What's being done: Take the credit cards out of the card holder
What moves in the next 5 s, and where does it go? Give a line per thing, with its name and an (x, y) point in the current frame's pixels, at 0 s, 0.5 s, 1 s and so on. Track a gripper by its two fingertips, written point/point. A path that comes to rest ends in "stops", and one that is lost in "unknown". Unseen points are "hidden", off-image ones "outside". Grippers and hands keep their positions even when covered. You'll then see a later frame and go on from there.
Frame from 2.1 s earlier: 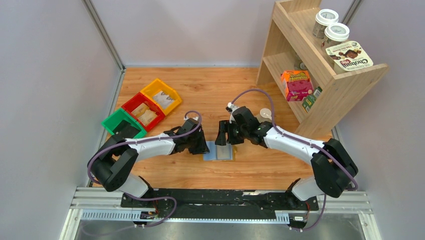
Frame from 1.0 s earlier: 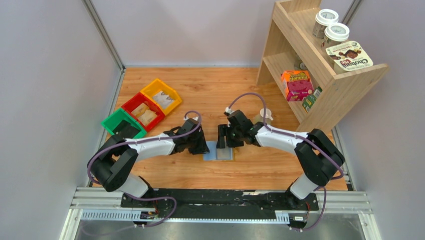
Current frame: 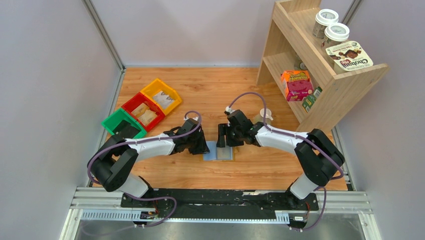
robot's left gripper: (206, 152)/(209, 151) (206, 152)/(209, 151) (206, 152)/(210, 151) (199, 155)/(203, 154) (191, 148)/(197, 146) (206, 140)/(211, 138) (213, 145)/(219, 143) (214, 149)/(220, 147) (217, 148)/(220, 146) stops
robot's right gripper: (218, 145)/(229, 144) (218, 146)/(228, 145) (213, 148)/(222, 147) (202, 148)/(211, 146) (198, 149)/(208, 147) (215, 137)/(221, 136) (227, 144)/(228, 144) stops

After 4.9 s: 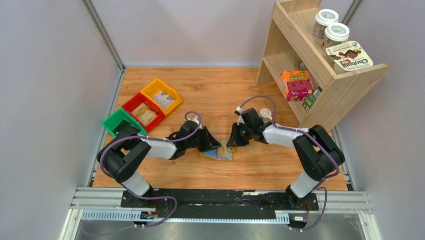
gold credit card: (223, 150) (222, 149) (220, 149) (214, 149) (206, 145) (201, 132) (204, 120) (207, 115) (215, 121) (220, 131) (214, 136)
robot's left gripper: (220, 146)/(222, 145) (219, 145)/(219, 145) (217, 145)/(217, 145) (212, 147)/(212, 147) (202, 144)/(202, 144) (196, 129)/(196, 129) (200, 117)/(200, 117) (200, 117)/(201, 117) (184, 111)/(196, 114) (206, 123)/(213, 134) (217, 134)/(217, 134)
robot's right gripper: (227, 146)/(228, 146) (226, 146)/(227, 146) (226, 146)/(227, 146) (226, 146)/(227, 146) (226, 146)/(227, 146) (216, 125)/(226, 126) (210, 121)/(214, 122) (209, 120)/(209, 120) (221, 122)/(221, 122) (227, 137)/(227, 137) (228, 142)/(228, 141)

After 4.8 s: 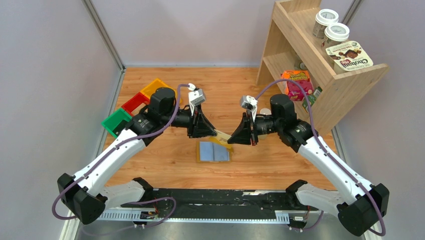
gold credit card: (221, 139) (198, 131) (174, 123) (151, 116) (145, 114) (145, 115) hidden (145, 115) stops
robot's left gripper: (215, 131)/(216, 134) (207, 126)/(207, 126) (155, 112)/(155, 112) (142, 108)/(142, 108) (137, 111)/(145, 103) (145, 99)/(157, 94) (196, 134)/(204, 134) (202, 149)/(207, 149) (200, 154)/(203, 154) stops
robot's right gripper: (228, 141)/(228, 141) (227, 146)/(229, 131) (228, 136)/(237, 124) (229, 139)/(239, 127) (229, 138)/(239, 127) (227, 140)/(239, 131) (220, 150)/(229, 145) (217, 156)/(225, 153) (218, 155)/(227, 152) (212, 154)/(221, 152) (214, 152)/(224, 150)

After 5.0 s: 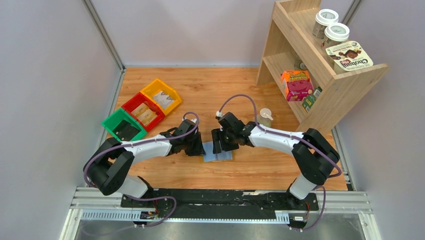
robot's left gripper: (203, 154)/(205, 154) (203, 154)/(205, 154) (203, 154)/(205, 154) (203, 154)/(206, 154) (196, 155)/(199, 154) (194, 150)/(198, 148) (206, 143)/(212, 140) (213, 151)/(218, 149) (216, 151)/(221, 149) (219, 149)/(220, 148) (219, 147)/(220, 146)
robot's right gripper: (214, 152)/(224, 150) (218, 151)/(229, 149) (217, 153)/(228, 151) (208, 152)/(217, 149) (201, 157)/(211, 154) (201, 155)/(210, 151) (214, 140)/(221, 138) (226, 146)/(228, 146) stops

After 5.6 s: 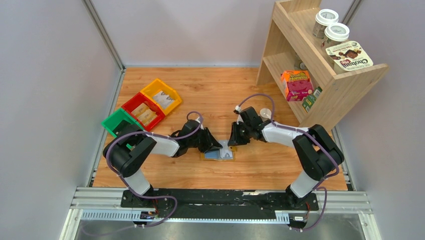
yellow card holder with blue sleeves: (218, 151) (218, 150) (216, 149) (214, 145) (214, 145) (214, 145) (213, 147) (212, 148) (210, 150) (208, 152) (207, 153)
silver credit card: (226, 150) (225, 149) (223, 150) (220, 149) (220, 149) (220, 149) (219, 150) (218, 151) (216, 152) stops
robot's left gripper: (220, 148)/(223, 146) (218, 149)/(225, 144) (216, 147)/(222, 143) (218, 142)/(220, 141) (221, 140)/(222, 139) (220, 142)/(220, 142) (218, 143)/(219, 143) (218, 144)/(219, 143) (214, 146)/(214, 146) (211, 148)/(211, 148) (210, 148)/(210, 148)
robot's right gripper: (228, 145)/(230, 145) (227, 145)/(229, 145) (226, 147)/(228, 147) (226, 147)/(228, 147) (226, 148)/(228, 148) (226, 148)/(228, 148) (225, 149)/(227, 149) (225, 149)/(227, 149) (225, 149)/(227, 149) (218, 141)/(219, 141) (217, 148)/(218, 149)

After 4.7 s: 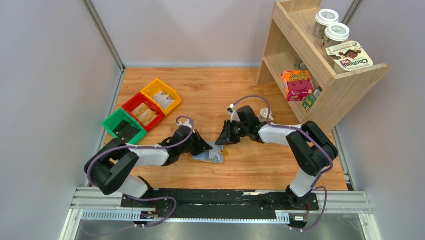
robot's left gripper: (212, 147)/(212, 147) (209, 149)/(209, 149) (207, 149)/(208, 149) (207, 150)/(208, 149) (206, 149)/(206, 149) (203, 151)/(203, 151) (203, 151)/(203, 151) (202, 152)/(203, 152) (201, 152)/(202, 151) (202, 152)/(202, 152) (196, 152)/(197, 151)
robot's right gripper: (215, 143)/(216, 143) (218, 149)/(219, 149) (218, 149)/(219, 149) (218, 149)/(219, 149) (218, 149)/(219, 149) (218, 150)/(219, 150) (212, 150)/(213, 150) stops

